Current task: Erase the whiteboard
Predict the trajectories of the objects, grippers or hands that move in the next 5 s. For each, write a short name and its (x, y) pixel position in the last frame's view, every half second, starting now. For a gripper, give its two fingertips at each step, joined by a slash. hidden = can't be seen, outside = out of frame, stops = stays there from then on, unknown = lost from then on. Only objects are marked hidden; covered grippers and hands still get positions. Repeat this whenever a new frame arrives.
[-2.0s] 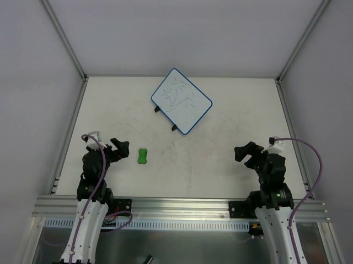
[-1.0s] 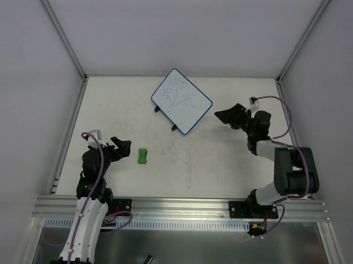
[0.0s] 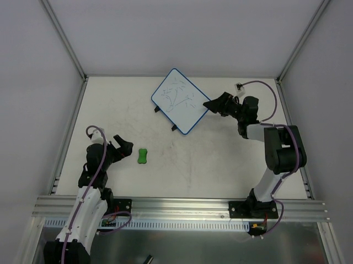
green bone-shaped eraser: (142, 156) (142, 156) (142, 156) (142, 156) (142, 156) (142, 156) (142, 156) (142, 156) (142, 156) (143, 154) (154, 124)
left gripper: (116, 135)/(133, 144) (117, 135)/(134, 144) (118, 132)/(134, 142) (129, 123)/(140, 140) (144, 129)/(147, 150) (150, 131)/(149, 152) (151, 134)/(148, 155) (151, 139)/(146, 156) (149, 149)/(143, 155) (148, 152)/(139, 151) (158, 121)/(150, 121)
right gripper: (203, 104)/(213, 112) (202, 103)/(210, 109) (203, 103)/(207, 107) stops

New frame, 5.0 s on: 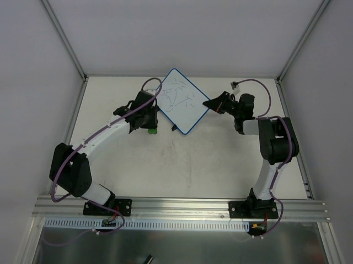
green bone-shaped eraser: (153, 127) (169, 86) (170, 84) (172, 83) (170, 82) (174, 83) (183, 84) (190, 86) (173, 83) (168, 83) (174, 84)
left gripper: (157, 124)/(148, 124) (172, 83)/(164, 86) (173, 81)/(166, 84) (174, 81)/(168, 84) (173, 80)/(167, 83) (175, 79)/(170, 83) (186, 81)/(179, 86) (193, 83)/(187, 88) (175, 80)/(169, 84) (170, 80)/(164, 84) (176, 81)/(170, 85)

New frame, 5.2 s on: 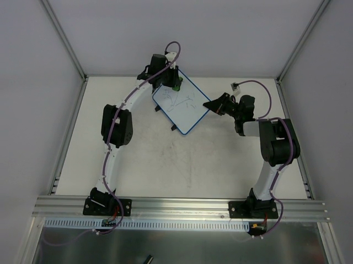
green bone-shaped eraser: (178, 84) (185, 86) (173, 82) (171, 78) (172, 78) (179, 78) (186, 79) (178, 77) (171, 76) (174, 80) (180, 85)
left gripper: (180, 81)/(174, 85) (187, 84)/(181, 88) (176, 80)/(170, 84) (174, 75)/(167, 80) (175, 75)/(168, 80) (181, 75)/(175, 80) (188, 75)/(182, 81) (180, 75)/(175, 80) (173, 74)/(167, 79) (176, 77)/(171, 83) (182, 82)/(176, 87)

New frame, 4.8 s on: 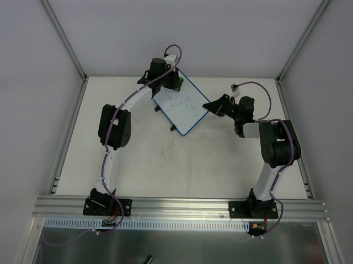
green bone-shaped eraser: (179, 84) (182, 86) (170, 90) (160, 94) (166, 93) (182, 92) (195, 95) (196, 98) (179, 95) (165, 98) (164, 99)
left gripper: (180, 81)/(175, 86) (183, 83)/(178, 88) (172, 87)/(166, 91) (161, 91)/(156, 95) (167, 89)/(162, 94) (185, 89)/(179, 94) (198, 93)/(192, 98) (199, 96)/(192, 101) (181, 92)/(175, 97) (167, 94)/(162, 99) (165, 96)/(160, 100)

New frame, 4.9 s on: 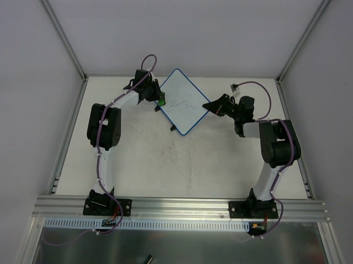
green bone-shaped eraser: (162, 99) (175, 100) (187, 103) (194, 107) (194, 107) (184, 102) (175, 103) (167, 105) (164, 107) (169, 108) (183, 115)
left gripper: (163, 96)/(158, 100) (178, 98)/(172, 102) (190, 102)/(183, 106) (198, 106)/(191, 110) (197, 106)/(190, 110) (187, 100)/(180, 104) (178, 100)/(171, 104) (168, 102)/(163, 106) (167, 105)/(160, 108) (172, 106)/(165, 109) (186, 112)/(179, 117)

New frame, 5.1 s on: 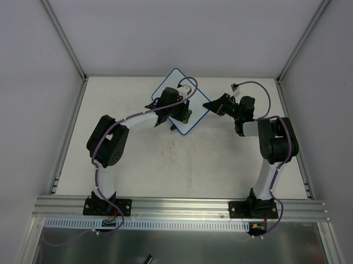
green bone-shaped eraser: (186, 117) (192, 121) (187, 120) (174, 115) (164, 113) (159, 119) (143, 123) (132, 132) (130, 137) stops
left gripper: (189, 114)/(183, 118) (195, 118)/(188, 123) (189, 116)/(183, 121) (176, 112)/(170, 117) (165, 109)/(160, 115) (162, 116)/(155, 120) (146, 118)/(138, 123) (136, 128)/(127, 131) (136, 133)/(122, 138) (140, 136)/(116, 143) (140, 135)/(113, 145)
right gripper: (203, 104)/(206, 107) (203, 104)/(206, 107) (203, 104)/(206, 107) (203, 104)/(206, 107) (202, 104)/(206, 107) (202, 104)/(206, 107) (201, 104)/(205, 107) (202, 105)/(206, 108) (201, 107)/(206, 110) (199, 109)/(208, 113) (197, 108)/(208, 114)

